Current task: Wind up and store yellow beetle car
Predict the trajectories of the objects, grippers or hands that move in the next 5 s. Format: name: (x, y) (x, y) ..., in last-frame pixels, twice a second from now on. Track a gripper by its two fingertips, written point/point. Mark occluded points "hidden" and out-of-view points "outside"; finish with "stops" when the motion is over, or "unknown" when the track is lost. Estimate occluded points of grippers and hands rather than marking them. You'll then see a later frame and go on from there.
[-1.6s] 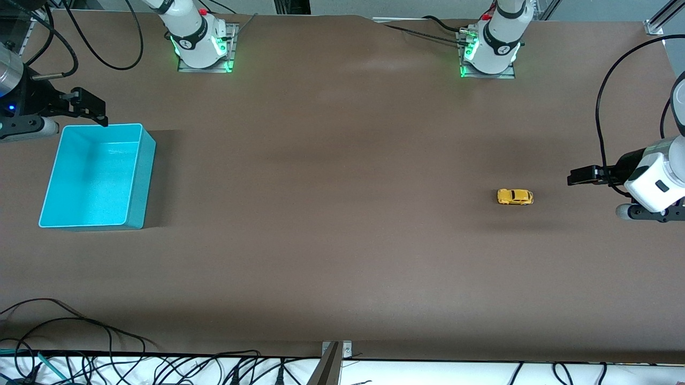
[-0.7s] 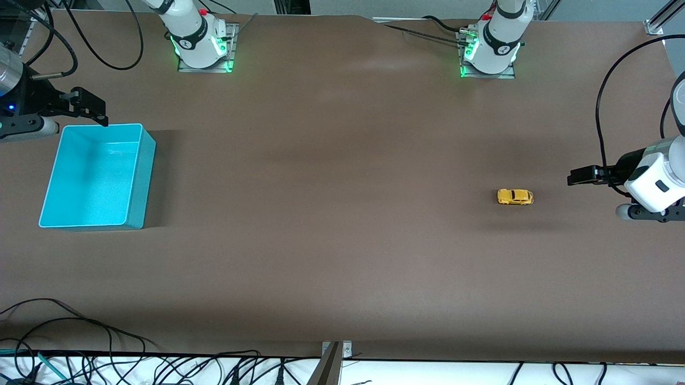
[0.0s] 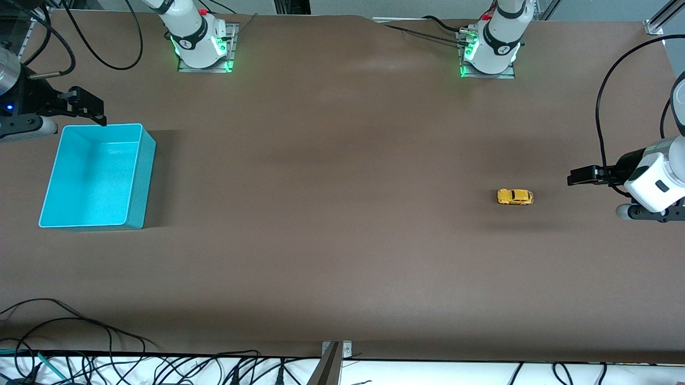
robot's left gripper: (570, 180)/(607, 182) (570, 180)/(607, 182) (568, 181)/(605, 182) (566, 180)/(603, 184) (564, 179)/(601, 183) (560, 180)/(595, 179) (555, 189)/(584, 173) (546, 206)/(563, 179) (534, 209)/(539, 181) (528, 207)/(529, 179) (525, 209)/(523, 183)
robot's right gripper: (58, 130)/(103, 123) (55, 131)/(99, 124) (60, 133)/(103, 125) (60, 133)/(103, 125) (60, 133)/(103, 125) (60, 133)/(103, 125) (64, 138)/(107, 129) (72, 141)/(114, 131) (81, 145)/(122, 133) stops

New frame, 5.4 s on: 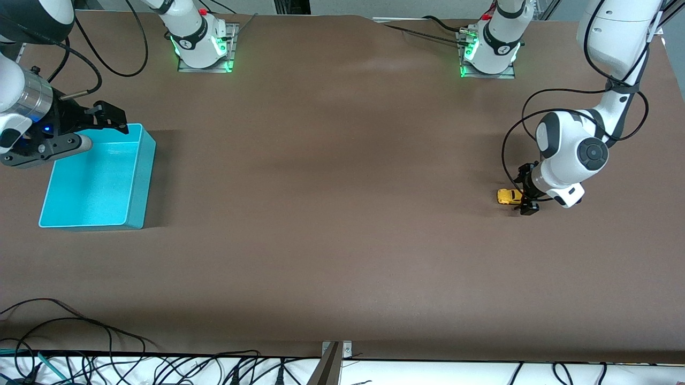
yellow toy beetle car: (515, 197) (510, 197) (481, 198) (450, 195) (447, 195) (467, 198) (490, 202) (503, 203) (477, 201) (451, 200) (383, 197)
robot's left gripper: (515, 209)/(514, 184) (510, 204)/(510, 191) (475, 204)/(476, 192) (441, 198)/(441, 186) (441, 200)/(441, 188) (462, 204)/(462, 192) (488, 208)/(488, 195) (502, 209)/(502, 197) (503, 210)/(504, 197) (509, 218)/(508, 192) (513, 221)/(514, 195)

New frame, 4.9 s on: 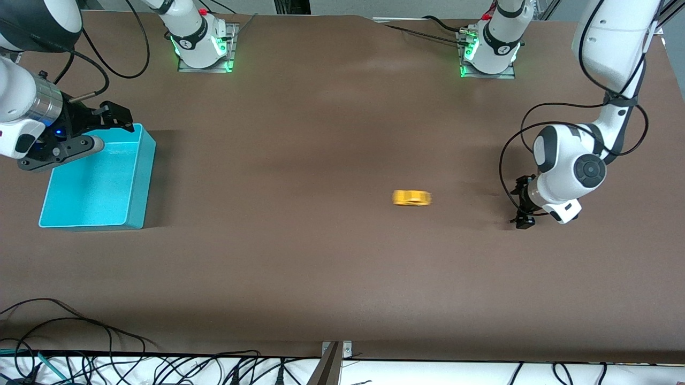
yellow toy beetle car: (412, 198) (277, 195) (172, 196) (177, 196) (177, 196) (177, 196) hidden (166, 195) (163, 195) (162, 194) (160, 190)
robot's left gripper: (511, 221)/(511, 195) (519, 222)/(526, 196) (528, 222)/(544, 199) (536, 215)/(563, 199) (545, 203)/(578, 195) (556, 186)/(593, 184) (562, 183)/(601, 183) stops
robot's right gripper: (91, 142)/(130, 128) (91, 143)/(130, 129) (96, 149)/(135, 135) (114, 168)/(151, 153) (137, 203)/(163, 178) (151, 215)/(164, 187) (174, 217)/(183, 191) (173, 210)/(181, 184) (159, 205)/(163, 179) (162, 200)/(164, 184) (160, 197)/(162, 184)

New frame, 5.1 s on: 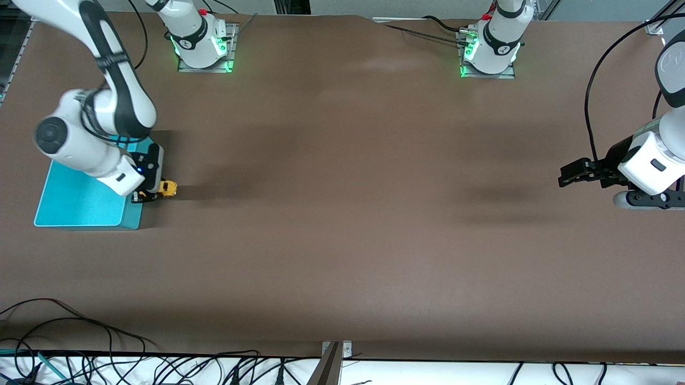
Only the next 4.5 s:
yellow toy beetle car: (159, 188) (143, 172) (105, 165) (108, 162) (111, 159) stops
robot's right gripper: (159, 194)/(161, 180) (142, 180)/(143, 166) (105, 173)/(104, 160) (111, 171)/(108, 158) (115, 164)/(112, 152) (108, 168)/(104, 142) (84, 180)/(89, 149) (89, 169)/(111, 140) (99, 124)/(135, 108) (83, 107)/(124, 99)

